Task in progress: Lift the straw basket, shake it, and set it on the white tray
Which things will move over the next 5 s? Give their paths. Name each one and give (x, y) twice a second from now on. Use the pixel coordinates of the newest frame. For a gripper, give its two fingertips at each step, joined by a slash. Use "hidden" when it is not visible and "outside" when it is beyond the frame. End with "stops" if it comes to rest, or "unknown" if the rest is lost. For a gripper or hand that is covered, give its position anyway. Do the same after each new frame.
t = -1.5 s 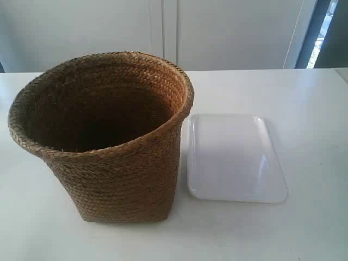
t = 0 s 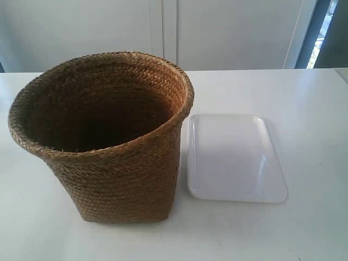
robot's right gripper: outside outside outside outside outside outside outside (322, 26)/(325, 26) (264, 21)/(298, 26) (220, 44)/(246, 57) (213, 42)/(245, 56)

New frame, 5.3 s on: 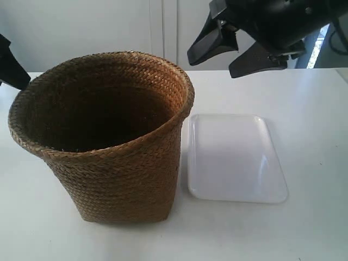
woven straw basket: (106, 133) (106, 133) (106, 133) (106, 133) (106, 133) (106, 133) (109, 134) (108, 132) (96, 86) (99, 89) (108, 98)
pile of red cylinders: hidden hidden hidden hidden hidden hidden hidden hidden (114, 116) (124, 127) (134, 139)
robot's right gripper: (193, 58)/(231, 71) (179, 72)/(217, 83) (172, 61)/(209, 73) (167, 61)/(207, 70) (163, 91)/(203, 92) (163, 107)/(201, 108) (166, 112)/(199, 112) (166, 113)/(183, 115) (159, 78)/(179, 74) (168, 92)/(188, 85) (174, 103)/(194, 96)

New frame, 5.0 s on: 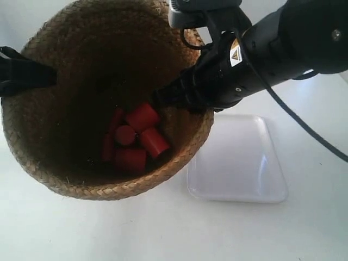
woven straw basket: (108, 98) (105, 101) (102, 102) (99, 104) (97, 103) (98, 107) (96, 113) (97, 95) (100, 95) (98, 81) (96, 81)
pile of red cylinders: (134, 139) (130, 141) (127, 144) (124, 146) (116, 146) (116, 151) (117, 156) (118, 139) (120, 147) (118, 135) (114, 135)
robot's right gripper: (174, 103)/(194, 96) (174, 108)/(194, 101) (167, 111)/(186, 105) (165, 112)/(185, 107) (166, 118)/(186, 113) (168, 125)/(187, 119) (165, 123)/(183, 117) (166, 121)/(185, 115) (180, 93)/(200, 88) (171, 115)/(188, 111) (169, 101)/(185, 96)

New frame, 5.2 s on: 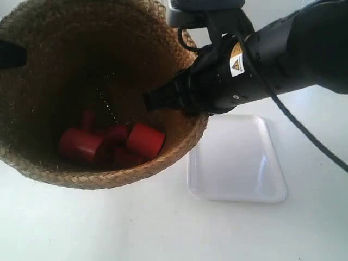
woven straw basket: (97, 89) (96, 87) (96, 74) (98, 82) (100, 91) (101, 98) (98, 96) (101, 84) (102, 94) (107, 94) (104, 97)
pile of red cylinders: (111, 142) (114, 143) (120, 128) (125, 127) (129, 127) (130, 129) (119, 143) (128, 74) (119, 141) (126, 116) (124, 156)
robot's right gripper: (170, 105)/(186, 100) (168, 109)/(184, 104) (163, 14)/(183, 11) (169, 110)/(183, 106) (169, 95)/(183, 91) (178, 103)/(191, 99) (170, 114)/(183, 111) (177, 90)/(190, 86) (177, 117)/(189, 113) (187, 105)/(194, 103) (182, 110)/(189, 108)

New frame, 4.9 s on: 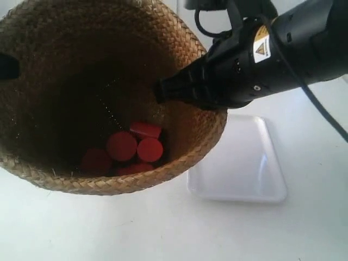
woven straw basket: (104, 92) (102, 116) (100, 134) (97, 120) (102, 114) (103, 123) (115, 67) (125, 76) (209, 79) (241, 88) (245, 94)
pile of red cylinders: (125, 152) (119, 174) (121, 183) (105, 176) (114, 173) (122, 177) (128, 86) (144, 124) (207, 127) (225, 134) (231, 137)
robot's left gripper: outside outside outside outside outside outside outside outside outside (88, 31)/(96, 24) (97, 41)/(105, 35)
robot's right gripper: (182, 95)/(189, 94) (180, 122)/(187, 120) (175, 119)/(182, 117) (174, 132)/(180, 130) (180, 116)/(187, 114) (183, 118)/(190, 116) (180, 52)/(188, 51) (188, 109)/(195, 107) (286, 59)/(293, 57) (308, 77)/(314, 75) (307, 82)/(314, 80)

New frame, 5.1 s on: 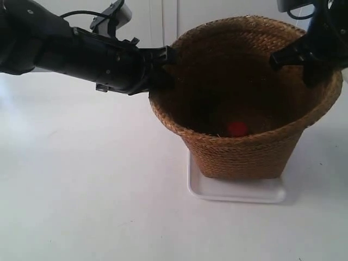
woven straw basket: (245, 95) (241, 102) (244, 101) (253, 103) (251, 103) stops
robot's left gripper: (99, 43)/(107, 37) (99, 44)/(107, 38) (99, 44)/(107, 38) (89, 41)/(111, 26) (88, 43)/(115, 27) (74, 20)/(103, 2) outside outside outside outside outside
robot's right gripper: (309, 82)/(316, 80) (307, 96)/(313, 95) (312, 93)/(318, 91) (317, 96)/(331, 91) (307, 93)/(337, 82) (293, 83)/(329, 70) (304, 29)/(344, 16) outside outside outside outside

